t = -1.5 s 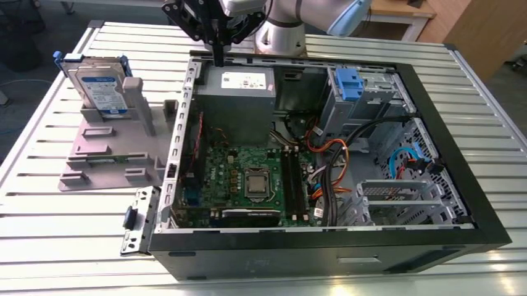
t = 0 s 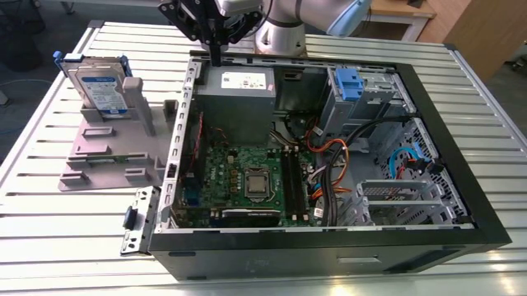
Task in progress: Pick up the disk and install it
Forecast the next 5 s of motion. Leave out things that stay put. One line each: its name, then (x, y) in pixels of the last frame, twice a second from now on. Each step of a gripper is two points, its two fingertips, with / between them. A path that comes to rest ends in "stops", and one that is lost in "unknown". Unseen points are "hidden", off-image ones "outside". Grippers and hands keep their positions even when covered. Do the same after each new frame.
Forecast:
gripper: (219, 63)/(219, 63) (218, 63)/(218, 63) (217, 63)/(217, 63) (216, 63)/(216, 63) (215, 63)/(215, 63) (214, 63)/(213, 63) (212, 63)/(212, 63) (211, 63)/(211, 63) stops

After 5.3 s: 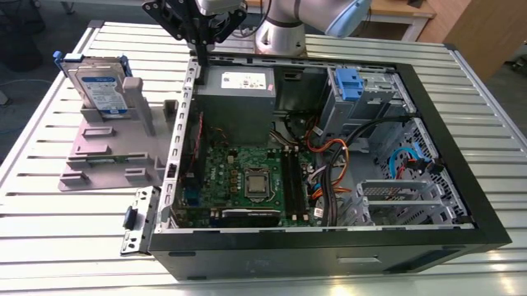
gripper: (206, 63)/(206, 63) (205, 62)/(205, 62) (204, 62)/(204, 62) (203, 62)/(203, 62) (202, 62)/(202, 62) (201, 62)/(201, 62) (200, 62)/(199, 62) (199, 62)/(198, 62) stops

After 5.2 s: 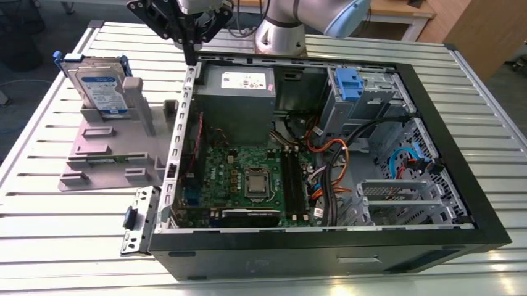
gripper: (195, 62)/(194, 62) (193, 62)/(193, 62) (192, 62)/(192, 62) (191, 62)/(191, 62) (190, 62)/(190, 62) (189, 62)/(189, 62) (188, 62)/(188, 62) (187, 62)/(187, 62) stops

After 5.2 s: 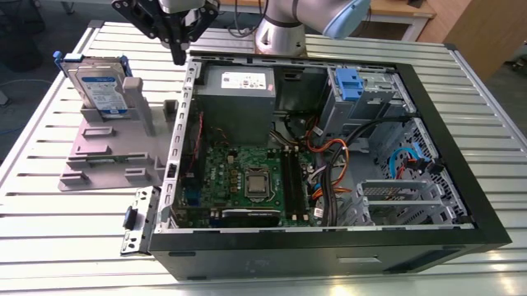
gripper: (183, 62)/(183, 62) (182, 61)/(182, 61) (181, 61)/(180, 61) (179, 61)/(179, 61) (178, 61)/(178, 61) (177, 61)/(177, 61) (176, 61)/(176, 61) (175, 61)/(175, 61) stops

